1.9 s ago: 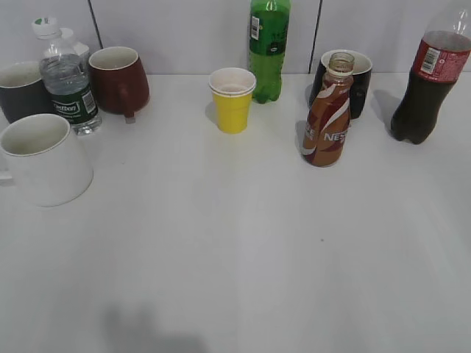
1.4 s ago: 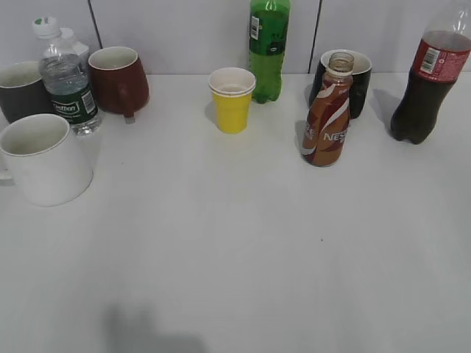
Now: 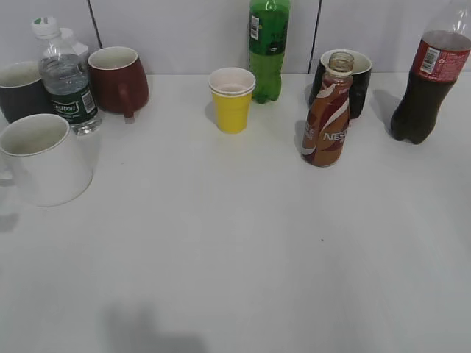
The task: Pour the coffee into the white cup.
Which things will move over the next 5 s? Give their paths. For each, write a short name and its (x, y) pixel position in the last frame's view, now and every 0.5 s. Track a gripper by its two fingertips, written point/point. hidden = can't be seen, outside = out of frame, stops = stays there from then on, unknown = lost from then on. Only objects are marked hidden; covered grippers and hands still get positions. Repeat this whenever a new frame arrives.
white mug: (45, 160) (45, 160) (45, 160) (45, 160) (45, 160) (45, 160) (45, 159) (46, 158) (49, 157) (57, 154) (90, 146)
robot's left gripper: outside outside outside outside outside/(4, 161) outside/(8, 161) outside/(5, 161) outside/(15, 157) outside/(16, 146) (19, 140)/(23, 141) (41, 144)/(44, 144)

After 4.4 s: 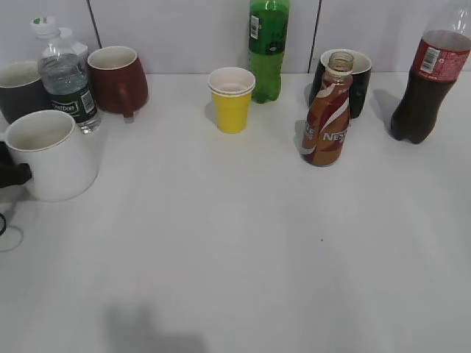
white mug: (51, 155) (84, 148) (117, 140) (150, 133) (162, 144) (162, 153) stops
robot's left gripper: (14, 141)/(22, 141) (35, 142)/(39, 143) (79, 113)/(81, 114) (154, 97)/(155, 98) (168, 103)/(170, 105) (171, 114)/(173, 116) stops
robot's right gripper: outside outside outside outside outside outside outside (454, 79)/outside (372, 134)/(412, 117) (346, 145)/(380, 129) (317, 145)/(350, 131)

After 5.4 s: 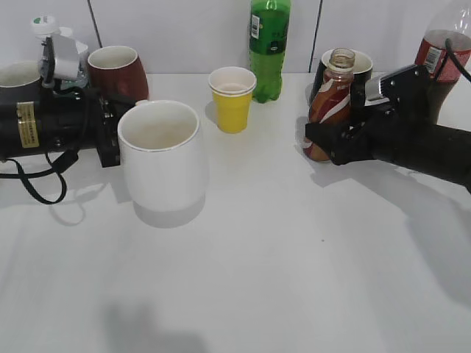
white mug: (162, 155) (162, 155) (162, 155) (162, 155) (176, 148) (195, 138) (228, 122) (275, 131) (292, 136) (292, 148) (292, 150)
brown Nescafe coffee bottle: (329, 108) (329, 108) (329, 107) (329, 107) (334, 86) (341, 57) (344, 29) (354, 8) (358, 15) (361, 24) (360, 26)
robot's left gripper: (171, 115)/(173, 117) (171, 115)/(173, 117) (171, 114)/(173, 116) (171, 114)/(173, 116) (171, 114)/(173, 116) (177, 110)/(178, 112) (236, 74)/(237, 76) (280, 83)/(282, 86) (289, 88)/(291, 90) (292, 101)/(293, 104) (292, 101)/(293, 104)
robot's right gripper: (307, 131)/(338, 117) (300, 117)/(330, 102) (298, 123)/(326, 108) (294, 130)/(321, 115) (295, 129)/(318, 116) (303, 107)/(328, 91) (307, 64)/(334, 28) (323, 33)/outside (327, 35)/outside (339, 43)/outside (341, 42)/outside

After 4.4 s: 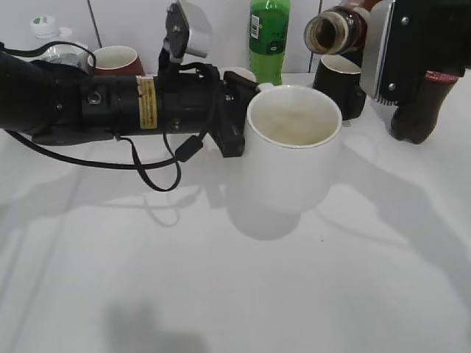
white mug: (292, 148) (292, 149) (292, 151) (292, 152) (292, 152) (292, 153) (291, 154) (291, 154) (291, 154) (293, 143) (263, 117)
brown Nescafe coffee bottle: (361, 24) (360, 26) (360, 27) (360, 27) (360, 29) (359, 30) (358, 33) (358, 34) (358, 30) (357, 16) (356, 8)
robot's left gripper: (291, 100)/(293, 103) (292, 101)/(293, 104) (292, 102)/(293, 104) (292, 102)/(293, 105) (292, 103)/(293, 105) (292, 103)/(293, 106) (292, 104)/(293, 107) (292, 104)/(293, 107) (292, 105)/(293, 108) (294, 92)/(296, 95) (274, 73)/(276, 75)
robot's right gripper: (338, 42)/outside (341, 43)/outside (342, 42)/outside (342, 42)/outside (343, 42)/outside (344, 42)/outside (345, 41)/outside (345, 40)/outside (345, 38)/outside (326, 27)/outside (313, 18)/outside

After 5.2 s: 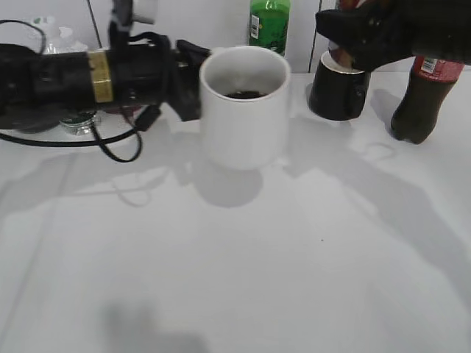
white mug: (244, 107) (163, 129) (125, 128) (119, 141) (119, 141) (117, 146) (115, 153) (116, 154) (118, 149) stops
brown Nescafe coffee bottle: (356, 6) (358, 7) (358, 7) (358, 7) (359, 6) (367, 15) (381, 30) (386, 30) (388, 16) (381, 43) (365, 74)
robot's left gripper: (242, 62)/(244, 65) (150, 90)/(153, 91) (95, 104)/(98, 104) (86, 121)/(89, 121) (84, 121)/(93, 122) (60, 144)/(73, 145) (63, 150)/(79, 152) (61, 144)/(84, 147) (53, 135)/(77, 138) (41, 116)/(66, 123) (24, 79)/(50, 86)
robot's right gripper: (319, 19)/outside (321, 20)/outside (321, 20)/outside (321, 20)/outside (321, 20)/outside (335, 25)/(373, 10) (334, 48)/(371, 33) (337, 48)/(375, 33) (345, 25)/(384, 13) (336, 56)/(373, 46) (318, 120)/(349, 111)

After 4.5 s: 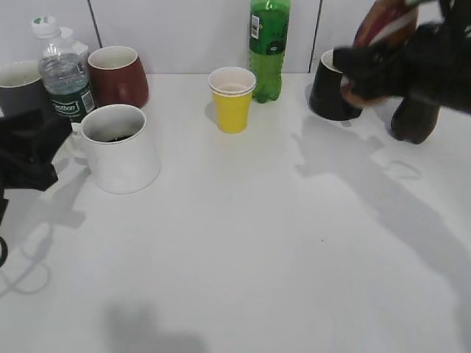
brown Nescafe coffee bottle: (380, 44) (364, 76) (348, 107) (345, 117) stops
robot's left gripper: (40, 113)/(65, 119) (24, 79)/(51, 86) (24, 73)/(49, 80) (42, 100)/(67, 105) (51, 136)/(78, 137) (32, 119)/(62, 115) outside outside stops
robot's right gripper: (335, 61)/(372, 50) (317, 120)/(349, 111) (309, 137)/(339, 127) (312, 142)/(347, 130) (329, 150)/(367, 137) (398, 135)/(445, 125) outside outside outside stops

